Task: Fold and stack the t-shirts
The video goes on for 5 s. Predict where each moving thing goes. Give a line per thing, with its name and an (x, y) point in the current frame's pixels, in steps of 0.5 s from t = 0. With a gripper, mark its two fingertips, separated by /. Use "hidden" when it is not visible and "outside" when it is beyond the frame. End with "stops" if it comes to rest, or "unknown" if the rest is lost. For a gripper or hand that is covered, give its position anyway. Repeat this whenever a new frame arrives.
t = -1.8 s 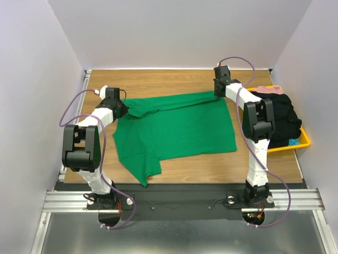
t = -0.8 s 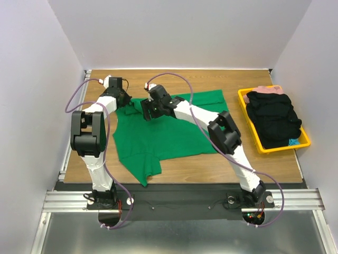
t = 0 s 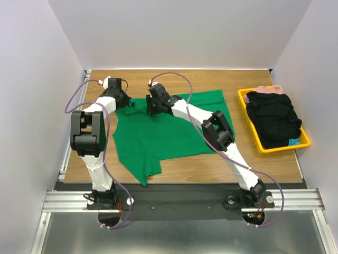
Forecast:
green t-shirt: (171, 131) (171, 131) (171, 131) (171, 131) (171, 131) (171, 131) (171, 130) (171, 128) (170, 123) (170, 119) (171, 117)
robot's left gripper: (128, 101)/(128, 101) (128, 105)/(128, 105) (127, 113)/(127, 113) (130, 121)/(130, 121) (127, 122)/(127, 121) (116, 130)/(129, 119) (125, 110)/(139, 101) (127, 106)/(138, 99) (127, 94)/(140, 86) (113, 110)/(126, 98) (132, 157)/(146, 146)
robot's right gripper: (146, 112)/(150, 112) (148, 114)/(148, 114) (151, 116)/(151, 116) (154, 121)/(154, 121) (157, 122)/(157, 122) (155, 121)/(170, 118) (178, 100)/(194, 100) (195, 100)/(210, 100) (198, 94)/(212, 97) (206, 106)/(222, 110) (212, 125)/(227, 131)

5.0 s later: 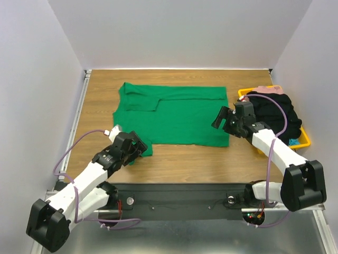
green t-shirt: (171, 117) (171, 117) (171, 117) (171, 117) (171, 116) (172, 115) (173, 110) (173, 105) stops
robot's left gripper: (133, 156)/(146, 146) (137, 161)/(148, 149) (135, 157)/(140, 151) (138, 150)/(138, 150) (138, 145)/(138, 145) (137, 135)/(137, 135) (135, 121)/(135, 121) (134, 107)/(134, 107) (135, 100)/(135, 100) (128, 95)/(141, 85) (134, 109)/(147, 100)
robot's right gripper: (212, 124)/(227, 130) (213, 126)/(228, 133) (214, 129)/(228, 136) (214, 135)/(229, 142) (217, 139)/(226, 145) (221, 139)/(221, 139) (217, 124)/(217, 124) (218, 109)/(218, 109) (217, 103)/(217, 103) (211, 93)/(225, 100) (202, 99)/(216, 105)

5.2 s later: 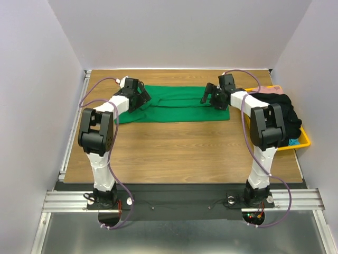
green t-shirt: (173, 104) (173, 104) (173, 104) (173, 105) (171, 115) (169, 128) (171, 129) stops
robot's left gripper: (136, 108)/(149, 99) (137, 94)/(150, 85) (136, 85)/(149, 77) (131, 101)/(144, 93) (138, 87)/(150, 79) (169, 86)/(180, 79) (171, 84)/(181, 75) (155, 89)/(168, 81) (140, 159)/(155, 152) (142, 174)/(153, 169) (149, 175)/(150, 174)
robot's right gripper: (200, 102)/(214, 107) (199, 93)/(212, 98) (202, 84)/(215, 90) (200, 94)/(214, 98) (183, 131)/(198, 133) (157, 169)/(172, 165) (163, 170)/(178, 165) (170, 159)/(186, 156) (181, 168)/(197, 165) (187, 171)/(204, 170) (189, 172)/(200, 172)

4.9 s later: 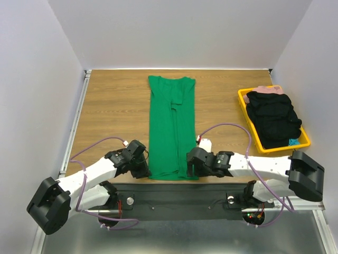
green t-shirt: (173, 129) (173, 129) (172, 125) (172, 114) (173, 109) (172, 107) (172, 107) (172, 107) (172, 107) (174, 113) (182, 132)
robot's left gripper: (148, 175)/(151, 174) (150, 174)/(150, 174) (155, 164)/(155, 164) (154, 133)/(154, 133) (153, 111)/(153, 111) (154, 105)/(154, 105) (144, 110)/(158, 102) (142, 134)/(156, 126) (151, 135)/(154, 133) (154, 138)/(154, 138) (160, 159)/(160, 159)
robot's right gripper: (188, 172)/(202, 171) (194, 175)/(196, 175) (188, 160)/(188, 160) (191, 131)/(191, 131) (187, 111)/(187, 111) (190, 107)/(190, 108) (181, 105)/(198, 107) (185, 127)/(200, 130) (190, 132)/(197, 133) (196, 138)/(196, 138) (205, 162)/(205, 162)

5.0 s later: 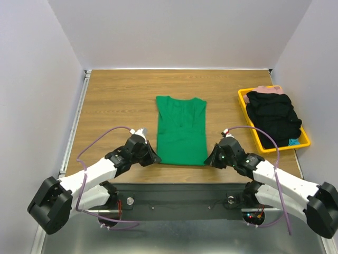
green t-shirt: (182, 132) (182, 125) (181, 116) (181, 111) (181, 108) (181, 108) (180, 108) (178, 108) (174, 104) (171, 95) (163, 83)
robot's left gripper: (160, 159)/(160, 159) (163, 137)/(163, 137) (158, 111)/(158, 111) (163, 93)/(163, 93) (157, 92)/(171, 86) (151, 95)/(166, 92) (156, 105)/(168, 104) (166, 105)/(166, 105) (157, 104)/(157, 104) (155, 89)/(155, 89) (148, 81)/(148, 81)
robot's right gripper: (205, 162)/(205, 162) (205, 141)/(205, 141) (207, 112)/(207, 112) (209, 100)/(209, 100) (199, 94)/(213, 100) (198, 101)/(212, 107) (206, 115)/(220, 120) (210, 125)/(225, 131) (213, 125)/(228, 131) (214, 125)/(229, 131) (215, 127)/(230, 133)

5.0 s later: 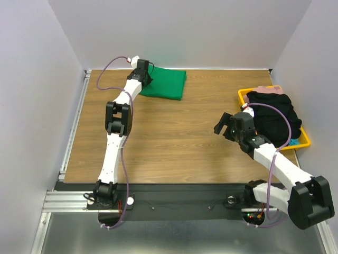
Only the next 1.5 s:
robot's left gripper: (148, 81)/(148, 81) (147, 80)/(148, 79) (128, 68)/(142, 59) (124, 120)/(139, 111)
robot's right gripper: (215, 127)/(230, 133) (216, 128)/(231, 134) (220, 120)/(236, 126) (225, 125)/(240, 134)

